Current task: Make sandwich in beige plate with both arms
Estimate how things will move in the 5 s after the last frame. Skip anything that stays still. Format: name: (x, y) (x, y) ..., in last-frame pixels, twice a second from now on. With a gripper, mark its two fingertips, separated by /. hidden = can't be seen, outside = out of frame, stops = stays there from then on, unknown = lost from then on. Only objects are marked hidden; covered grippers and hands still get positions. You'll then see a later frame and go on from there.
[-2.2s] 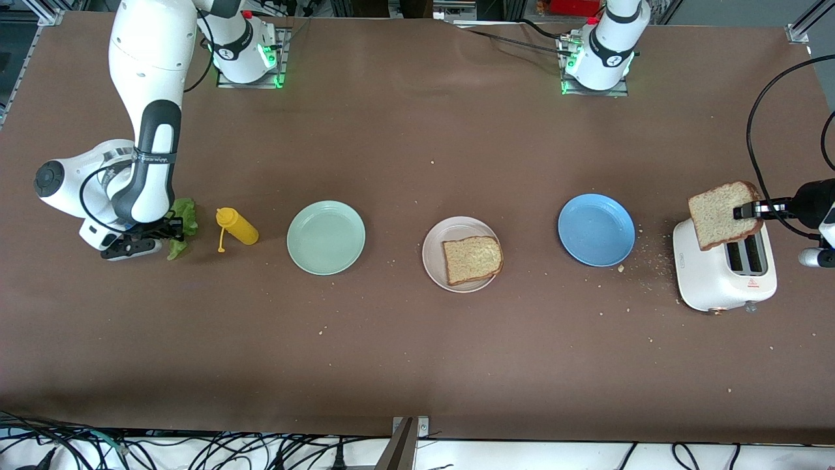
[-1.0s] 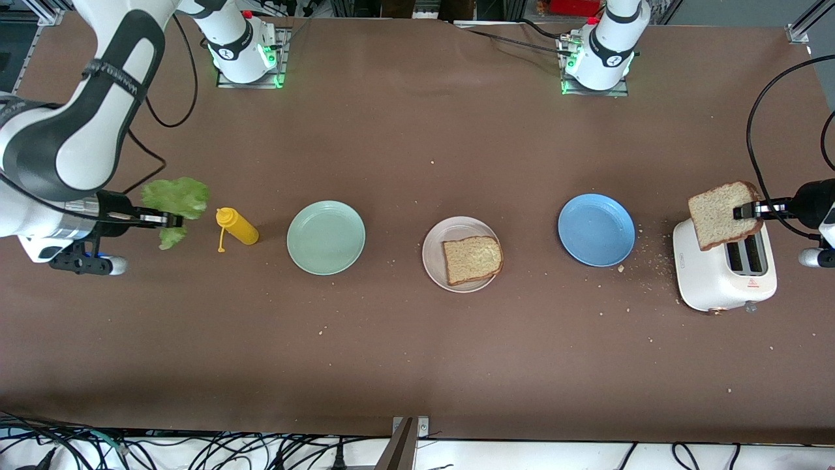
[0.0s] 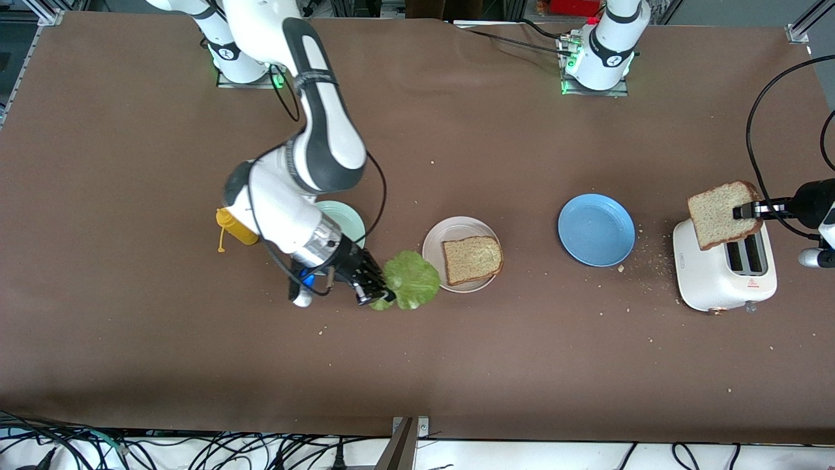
green lettuce leaf: (407, 279) (449, 272) (469, 264) (475, 262) (476, 263) (474, 264) stops
bread slice: (724, 214) (724, 214) (721, 213) (707, 215) (658, 224) (583, 240) (518, 255) (492, 257) (477, 258) (472, 255) (467, 252)
robot's left gripper: (734, 213)/(738, 213) (734, 213)/(738, 212) (730, 212)/(733, 212) (718, 213)/(722, 213) (666, 222)/(669, 223) (592, 242)/(594, 242) (526, 257)/(527, 257) (502, 259)/(503, 259) (486, 260)/(488, 260) (470, 255)/(472, 255) (470, 255)/(479, 257)
robot's right gripper: (390, 295)/(391, 297) (436, 287)/(436, 289) (460, 269)/(460, 271) (460, 274)/(460, 276) (462, 271)/(461, 277) (464, 260)/(463, 286) (457, 271)/(455, 298) (438, 268)/(440, 297) (349, 237)/(364, 268) (256, 222)/(289, 244) (222, 228)/(265, 238)

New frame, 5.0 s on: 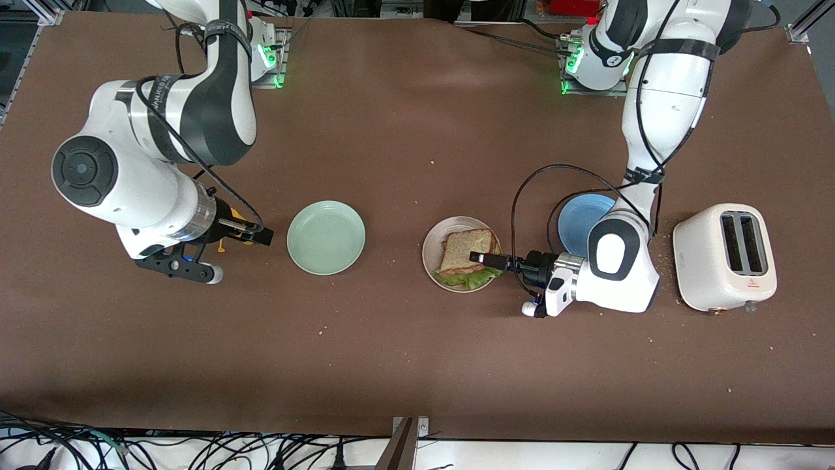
robot's left gripper: (470, 255)/(480, 257) (490, 264)/(507, 266) (534, 275)/(556, 277) (613, 257)/(648, 261) (668, 222)/(713, 225) (684, 197)/(733, 198) (719, 135)/(772, 136) (710, 128)/(767, 129) (719, 138)/(777, 139) (716, 139)/(773, 139) (724, 146)/(778, 145)
robot's right gripper: (222, 228)/(265, 239) (203, 235)/(247, 241) (155, 248)/(200, 249) (104, 238)/(153, 233) (90, 223)/(141, 218) (90, 225)/(141, 220) (91, 220)/(144, 213) (82, 199)/(138, 192) stops

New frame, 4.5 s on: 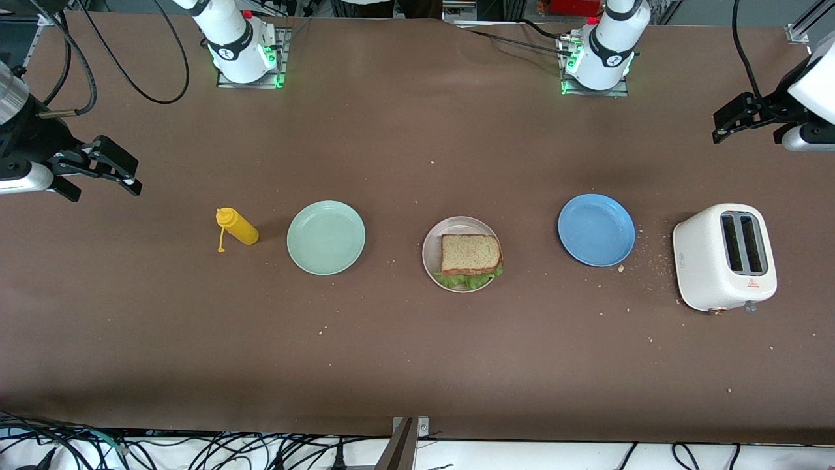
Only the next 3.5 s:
robot's left gripper: (716, 138)/(772, 138) (724, 145)/(778, 145) (718, 148)/(771, 148) (717, 149)/(770, 149) (716, 152)/(768, 152) (712, 158)/(764, 157) stops

